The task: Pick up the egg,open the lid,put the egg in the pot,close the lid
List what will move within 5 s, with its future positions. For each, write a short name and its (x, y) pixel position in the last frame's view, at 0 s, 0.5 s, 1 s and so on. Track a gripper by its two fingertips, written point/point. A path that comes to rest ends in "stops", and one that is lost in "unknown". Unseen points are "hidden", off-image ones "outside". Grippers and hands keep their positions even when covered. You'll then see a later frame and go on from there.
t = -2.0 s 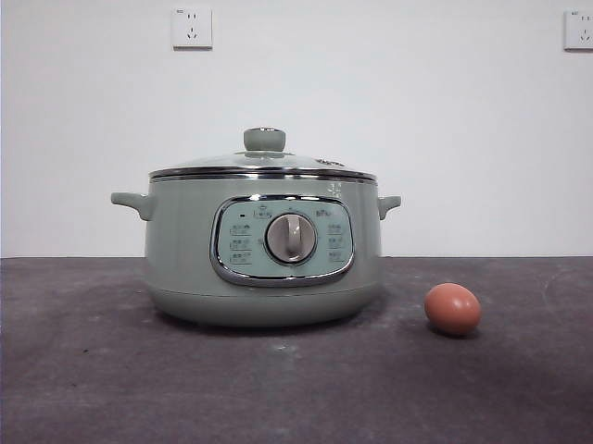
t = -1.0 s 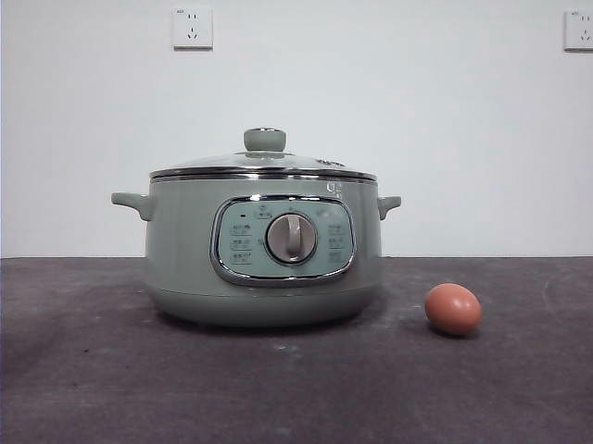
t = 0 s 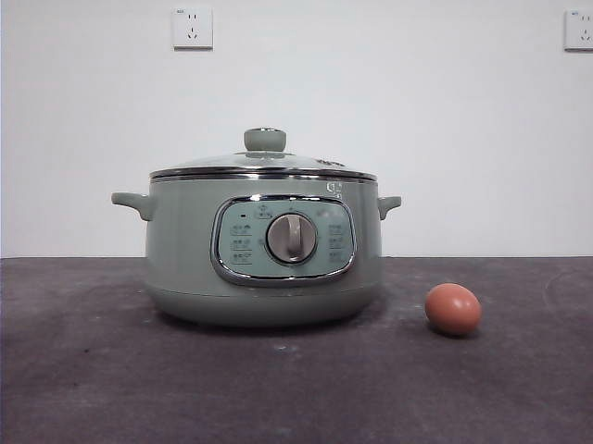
brown egg: (453, 309) (453, 309) (453, 309) (453, 309) (452, 310) (474, 212) (552, 25) (567, 2) (567, 2) (567, 2) (563, 5)
glass pot lid with knob: (263, 162) (263, 162) (263, 162) (263, 162) (263, 162) (263, 162) (263, 162) (263, 162) (263, 162) (263, 162) (251, 121)
left gripper: outside outside outside outside outside outside (72, 35)/(131, 3) (213, 101)/(273, 80) (241, 152)/(300, 142) (245, 150)/(287, 146) (231, 100)/(273, 96)
right gripper: outside (475, 153)/(561, 194) (437, 223)/(521, 245) (417, 298)/(487, 304) (423, 312)/(477, 311) (447, 214)/(501, 210) (520, 24)/(589, 28) outside outside outside outside

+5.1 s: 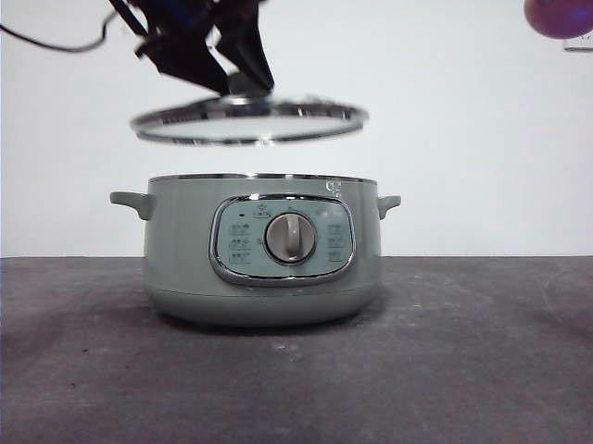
brown egg: (562, 6) (438, 56) (301, 110) hidden hidden hidden hidden hidden hidden hidden hidden
glass pot lid with knob: (249, 116) (158, 0) hidden hidden hidden hidden (190, 52) (240, 117) (265, 149) (266, 159) (263, 162)
left gripper: (229, 93)/(271, 89) outside outside outside outside outside outside (221, 94)/(266, 92) (246, 134)/(288, 132) (248, 147)/(289, 144) (239, 150)/(287, 146)
right gripper: outside (413, 50)/(465, 65) (276, 129)/(316, 140) (258, 224)/(298, 229) (250, 242)/(302, 246) (284, 27)/(350, 47) outside outside outside outside outside

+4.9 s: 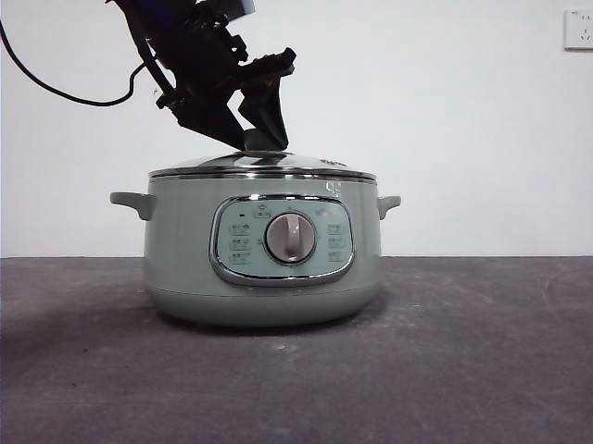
left gripper: (245, 150)/(286, 147) (227, 152)/(290, 144) outside outside outside outside outside outside outside outside outside

